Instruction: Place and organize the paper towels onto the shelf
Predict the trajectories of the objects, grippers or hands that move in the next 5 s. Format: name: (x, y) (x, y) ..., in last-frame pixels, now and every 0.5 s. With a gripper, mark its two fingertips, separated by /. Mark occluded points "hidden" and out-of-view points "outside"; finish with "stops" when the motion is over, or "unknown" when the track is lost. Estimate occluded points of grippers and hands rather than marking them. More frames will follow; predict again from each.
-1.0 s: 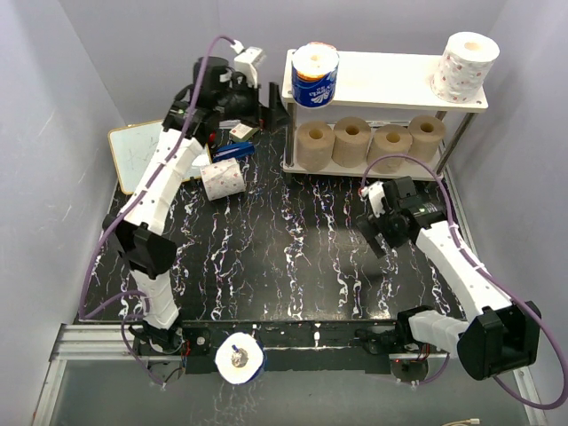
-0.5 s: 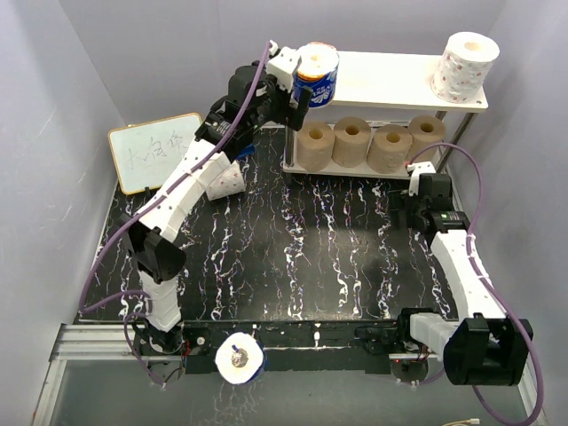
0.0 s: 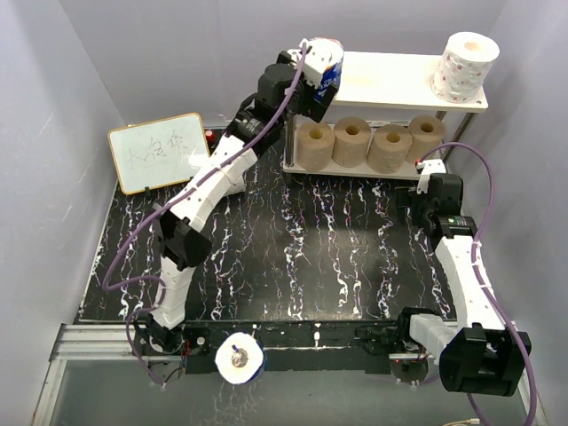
blue-wrapped paper roll: (321, 71) (346, 72) (368, 72) (357, 63) stops
white dotted paper roll: (223, 179) (223, 179) (223, 179) (223, 179) (223, 179) (223, 179) (223, 179) (223, 179) (224, 178) (225, 176) (222, 129)
robot's left gripper: (294, 76)/(325, 96) (325, 81)/(353, 106) (336, 77)/(363, 103) (184, 62)/(223, 72) (178, 166)/(204, 161) (185, 185)/(204, 172) (194, 183)/(209, 171) (201, 181)/(216, 170) (203, 177)/(216, 169) (211, 168)/(214, 166) (214, 125)/(218, 125)

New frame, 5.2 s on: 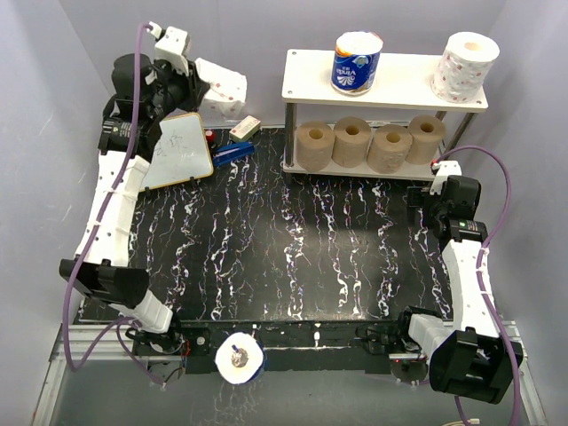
white dotted paper roll: (220, 88) (241, 53) (267, 40) (295, 43) (303, 51) (300, 53) (306, 54) (314, 55) stops
robot's left gripper: (202, 81)/(207, 83) (222, 48)/(227, 53) (243, 33)/(247, 39) (281, 44)/(284, 51) (290, 49)/(291, 55) (289, 50)/(291, 58) (290, 39)/(297, 61) (278, 10)/(300, 50) (95, 98)/(148, 109) (122, 221)/(159, 217) (114, 236)/(149, 222)

